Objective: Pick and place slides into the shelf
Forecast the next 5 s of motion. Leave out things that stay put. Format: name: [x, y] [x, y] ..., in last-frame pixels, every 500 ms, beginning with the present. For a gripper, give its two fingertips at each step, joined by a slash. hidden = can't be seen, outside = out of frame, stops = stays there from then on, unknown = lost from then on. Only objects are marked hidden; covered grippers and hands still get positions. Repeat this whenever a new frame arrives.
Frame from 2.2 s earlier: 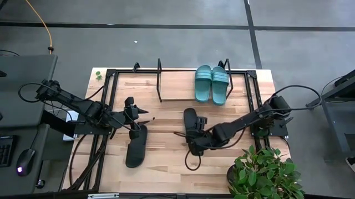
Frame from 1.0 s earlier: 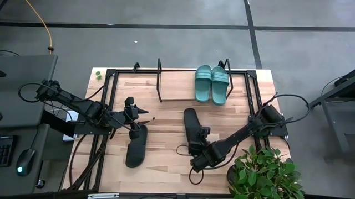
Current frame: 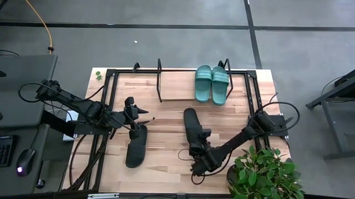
black slide sandal: [193, 130] [193, 130] [193, 130] [193, 130] [193, 130] [194, 128] [193, 130] [190, 126] [185, 115] [180, 104] [176, 97]
robot's right gripper: [195, 140]/[196, 132] [196, 140]/[197, 132] [195, 139]/[197, 131] [196, 139]/[197, 132] [195, 135]/[197, 128] [196, 132]/[196, 130] [197, 130]/[197, 130] [194, 127]/[194, 127] [191, 118]/[191, 118] [186, 103]/[186, 103] [176, 94]/[176, 94]

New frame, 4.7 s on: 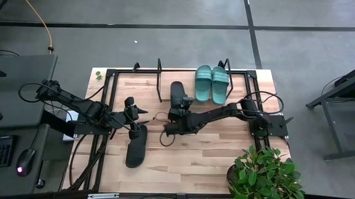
black slide sandal: [178, 100] [174, 95] [171, 89] [168, 86] stops
robot's left gripper: [148, 113]/[149, 121] [148, 113]/[149, 121] [148, 113]/[149, 121] [149, 113]/[150, 121] [149, 113]/[150, 120] [149, 113]/[150, 121] [148, 113]/[149, 121] [148, 113]/[149, 121] [146, 119]/[146, 127] [145, 125]/[144, 132] [143, 137]/[141, 144]
robot's right gripper: [181, 100]/[181, 100] [176, 90]/[176, 90] [172, 84]/[172, 84] [171, 84]/[171, 84] [168, 89]/[169, 87] [169, 91]/[170, 85] [167, 94]/[169, 88] [168, 92]/[170, 86] [168, 110]/[169, 103] [166, 125]/[167, 118] [163, 127]/[165, 120]

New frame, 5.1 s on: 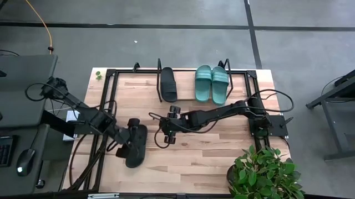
robot's left gripper: [142, 140]/[140, 147] [138, 152]/[135, 159] [141, 157]/[138, 165] [140, 162]/[138, 170] [135, 157]/[134, 164] [135, 156]/[134, 163] [136, 154]/[135, 160] [137, 154]/[136, 160] [138, 154]/[137, 161] [137, 150]/[136, 157] [137, 147]/[137, 153]
robot's right gripper: [163, 128]/[164, 121] [162, 133]/[163, 125] [161, 132]/[162, 124] [160, 134]/[161, 126] [160, 138]/[160, 130] stops

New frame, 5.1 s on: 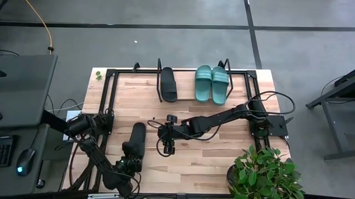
black slide sandal: [136, 144] [136, 142] [135, 140] [134, 138] [132, 136] [137, 130] [143, 122] [147, 104] [156, 87] [169, 83] [182, 80]
robot's left gripper: [137, 148]/[137, 154] [138, 144]/[138, 150] [137, 142]/[138, 147] [136, 144]/[136, 144] [132, 136]/[132, 136] [139, 129]/[139, 129] [142, 123]/[142, 123] [144, 108]/[144, 108] [156, 87]/[156, 87] [173, 79]/[173, 79] [182, 77]/[182, 77]
robot's right gripper: [159, 140]/[160, 132] [159, 140]/[160, 132] [159, 140]/[160, 132] [159, 140]/[160, 132] [167, 133]/[169, 125] [176, 124]/[179, 116] [182, 114]/[185, 107] [186, 102]/[189, 94] [194, 94]/[197, 86] [208, 92]/[212, 85] [208, 94]/[213, 87]

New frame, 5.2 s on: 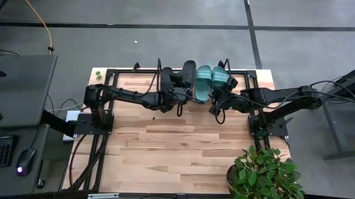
black slide sandal: [187, 78] [187, 81] [187, 84] [186, 86] stops
robot's left gripper: [186, 78]/[186, 78] [185, 77]/[185, 77] [186, 81]/[186, 81] [186, 84]/[186, 84] [187, 87]/[187, 87] [189, 89]/[189, 91] [188, 85]/[188, 91] [186, 84]/[187, 93] [186, 86]/[187, 95] [189, 89]/[189, 98] [183, 90]/[184, 101]
robot's right gripper: [208, 94]/[212, 88] [207, 98]/[211, 91] [206, 99]/[210, 92] [205, 100]/[209, 93] [205, 100]/[208, 93] [204, 100]/[208, 93] [204, 101]/[208, 94] [204, 101]/[208, 94] [203, 102]/[207, 95] [203, 102]/[207, 95] [200, 107]/[202, 100]

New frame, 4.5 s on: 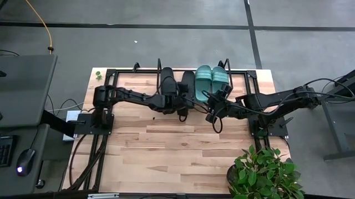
robot's left gripper: [189, 89]/[189, 98] [183, 90]/[184, 101] [174, 102]/[172, 113] [165, 102]/[164, 114] [156, 99]/[157, 111] [152, 104]/[153, 115] [149, 105]/[150, 116] [143, 105]/[145, 115] [144, 111]/[143, 122] stops
robot's right gripper: [203, 102]/[207, 95] [200, 107]/[202, 100] [203, 100]/[206, 92] [211, 112]/[211, 103] [229, 113]/[229, 104] [230, 119]/[229, 111] [230, 119]/[228, 111] [227, 120]/[225, 113] [224, 125]/[222, 118] stops

